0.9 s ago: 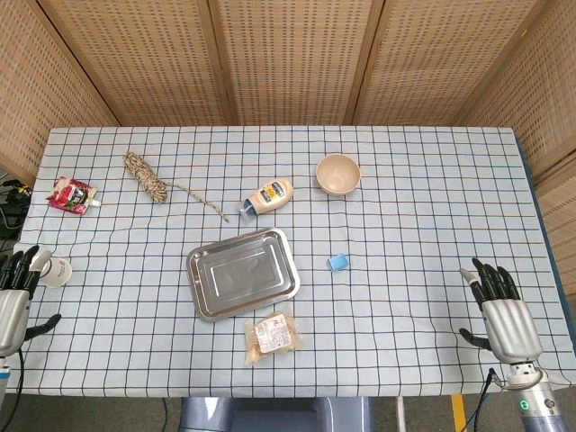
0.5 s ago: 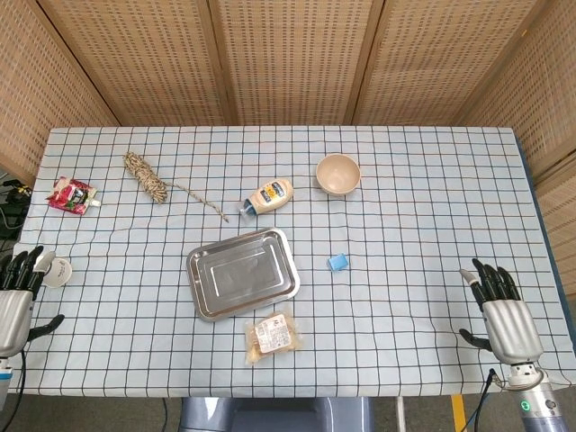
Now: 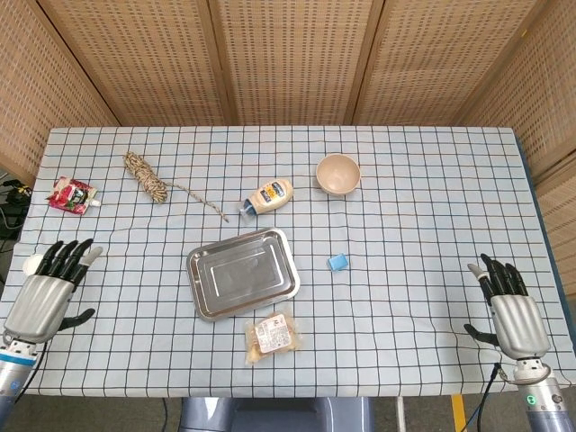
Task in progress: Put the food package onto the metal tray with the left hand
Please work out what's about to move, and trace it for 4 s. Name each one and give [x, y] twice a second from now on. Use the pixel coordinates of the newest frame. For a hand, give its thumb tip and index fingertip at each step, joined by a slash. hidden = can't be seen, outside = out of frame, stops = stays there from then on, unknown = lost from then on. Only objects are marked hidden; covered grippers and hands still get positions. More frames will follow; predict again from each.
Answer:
clear food package with white label: [273, 336] [273, 336] [273, 336] [272, 336] [270, 338] [253, 307] [236, 279] [232, 274] [232, 274]
left robot hand: [94, 311]/[101, 248] [161, 318]/[200, 269] [212, 339]/[264, 306] [247, 342]/[292, 317] [259, 344]/[290, 327] [243, 314]/[271, 293] [225, 287]/[249, 258] [212, 281]/[241, 238] [131, 297]/[142, 239]
right robot hand: [465, 326]/[469, 265] [474, 320]/[482, 259] [485, 313]/[500, 251] [498, 307]/[518, 245] [501, 305]/[524, 243] [499, 306]/[521, 244] [491, 307]/[510, 245] [486, 311]/[502, 248] [478, 314]/[490, 253]

